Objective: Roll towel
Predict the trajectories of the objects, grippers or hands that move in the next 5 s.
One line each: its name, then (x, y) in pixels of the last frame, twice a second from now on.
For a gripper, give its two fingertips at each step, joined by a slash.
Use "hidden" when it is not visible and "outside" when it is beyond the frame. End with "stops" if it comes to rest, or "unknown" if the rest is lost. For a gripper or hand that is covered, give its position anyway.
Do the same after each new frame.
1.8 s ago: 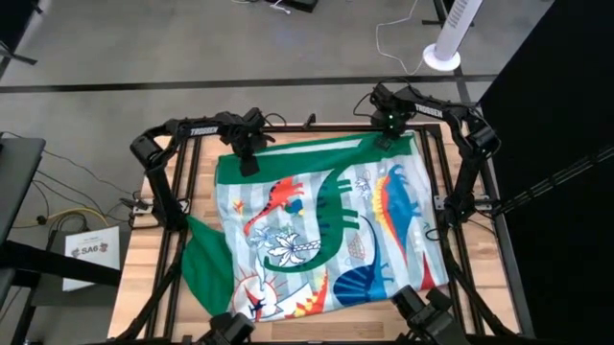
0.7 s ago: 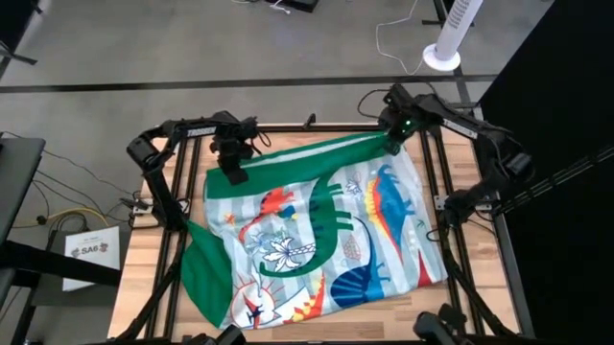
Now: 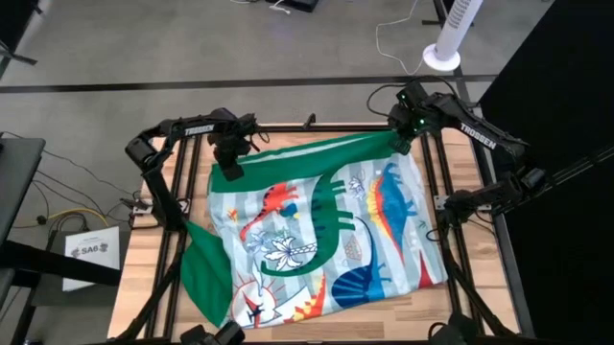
dinosaur print towel: (310, 233) (310, 233) (310, 233) (311, 230) (312, 227) (314, 223) (316, 216) (317, 213) (317, 213) (317, 213) (309, 237)
left gripper: (244, 159)/(219, 163) (242, 158)/(220, 162) (239, 157)/(233, 159) (233, 153)/(228, 155) (227, 149)/(222, 151) (224, 146)/(220, 148) (228, 144)/(223, 146) (233, 146)/(222, 146) (238, 146)/(222, 146) (259, 181)/(242, 180) (243, 230)/(234, 228)
right gripper: (390, 132)/(410, 138) (392, 133)/(410, 139) (398, 134)/(404, 136) (397, 128)/(403, 130) (396, 122)/(401, 124) (393, 125)/(398, 127) (393, 122)/(399, 124) (390, 122)/(403, 126) (382, 139)/(400, 144) (371, 179)/(389, 184) (365, 224)/(375, 227)

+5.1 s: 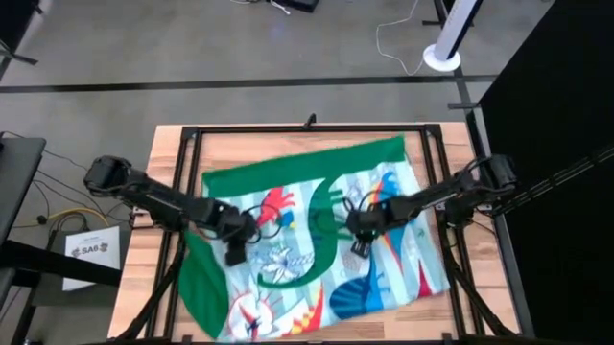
dinosaur print towel: (307, 242) (301, 251) (300, 253) (299, 251) (299, 251) (298, 250) (298, 246) stops
left gripper: (238, 240)/(230, 239) (246, 220)/(229, 215) (270, 196)/(252, 196) (264, 194)/(248, 196) (262, 193)/(245, 195) (261, 193)/(245, 195) (261, 194)/(245, 196) (261, 196)/(245, 197) (259, 192)/(243, 194) (302, 172)/(285, 172) (305, 174)/(290, 175)
right gripper: (365, 233)/(372, 235) (375, 198)/(391, 203) (383, 160)/(400, 168) (385, 149)/(394, 153) (378, 149)/(390, 156) (370, 144)/(380, 151) (367, 136)/(375, 140) (364, 133)/(370, 136) (373, 129)/(388, 137) (387, 184)/(404, 190) (389, 212)/(405, 217)

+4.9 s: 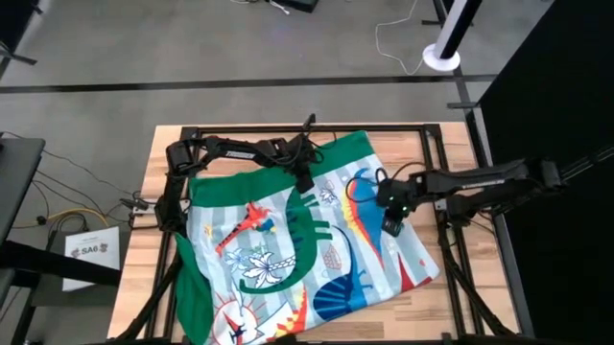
dinosaur print towel: (296, 244) (297, 244) (297, 243) (294, 243) (292, 241) (292, 241) (291, 241) (290, 241) (286, 239) stops
left gripper: (306, 173)/(290, 174) (299, 175)/(289, 176) (291, 176)/(286, 177) (284, 179)/(279, 180) (281, 181)/(276, 182) (284, 179)/(279, 180) (282, 177)/(278, 178) (278, 175)/(273, 176) (276, 170)/(272, 171) (275, 166)/(270, 167) (273, 166)/(268, 167)
right gripper: (387, 210)/(404, 215) (401, 226)/(412, 229) (414, 240)/(421, 243) (407, 228)/(417, 234) (387, 188)/(399, 199) (373, 181)/(386, 191) (369, 189)/(381, 199) (391, 201)/(398, 206) (379, 209)/(385, 213) (362, 230)/(369, 235) (374, 220)/(386, 229)

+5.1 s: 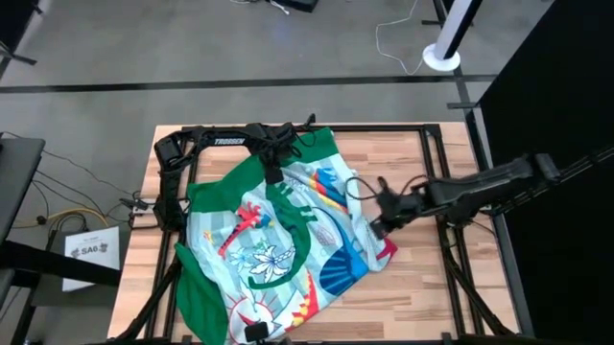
left gripper: (272, 166)/(268, 167) (274, 166)/(269, 167) (273, 167)/(268, 168) (273, 169)/(268, 169) (274, 171)/(270, 172) (306, 155)/(289, 156) (307, 163)/(290, 165) (313, 145)/(296, 148) (313, 146)/(299, 149) (301, 145)/(295, 146) (301, 139)/(287, 140)
right gripper: (376, 218)/(389, 228) (383, 244)/(393, 252) (391, 254)/(399, 260) (392, 248)/(400, 253) (401, 253)/(408, 258) (396, 240)/(408, 247) (383, 215)/(397, 223) (367, 211)/(386, 221) (367, 238)/(387, 240) (362, 262)/(370, 263) (360, 246)/(377, 248)

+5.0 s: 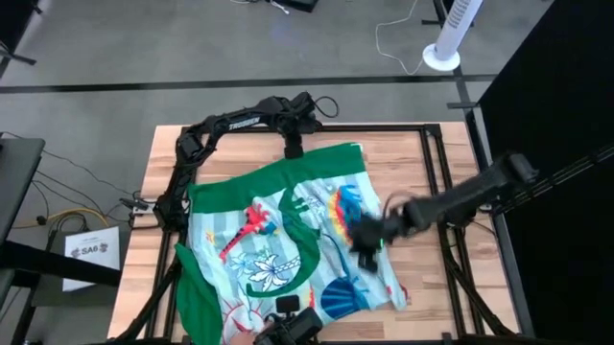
dinosaur print towel: (286, 249) (286, 249) (287, 249) (293, 246) (302, 244) (303, 244) (305, 244) (305, 245) (304, 247) (305, 251) (307, 255)
left gripper: (301, 139)/(287, 140) (269, 158)/(252, 160) (251, 206)/(235, 208) (247, 204)/(238, 205) (267, 176)/(259, 178) (280, 199)/(272, 200) (294, 222)/(286, 221) (292, 225)/(285, 224) (292, 226)/(283, 225) (291, 219)/(281, 218) (291, 212)/(278, 211)
right gripper: (360, 246)/(377, 248) (364, 194)/(382, 196) (359, 170)/(376, 178) (370, 163)/(377, 166) (380, 143)/(387, 146) (372, 133)/(379, 136) (365, 123)/(370, 126) (364, 126)/(371, 129) (365, 132)/(373, 136) (370, 150)/(381, 157) (376, 168)/(389, 177)

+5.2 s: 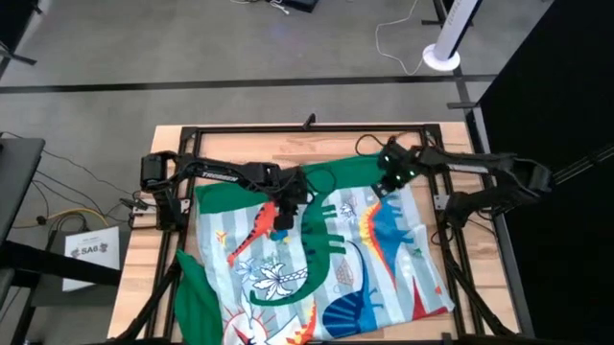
left gripper: (291, 209)/(277, 208) (316, 216)/(300, 212) (333, 230)/(317, 225) (336, 245)/(323, 241) (336, 259)/(327, 256) (336, 269)/(329, 266) (334, 272)/(327, 269) (331, 278)/(324, 275) stops
right gripper: (378, 175)/(392, 185) (372, 160)/(390, 167) (370, 160)/(389, 164) (367, 159)/(383, 162) (365, 157)/(376, 160) (365, 159)/(374, 160) (367, 162)/(379, 163) (371, 150)/(381, 151) (372, 152)/(389, 154) stops

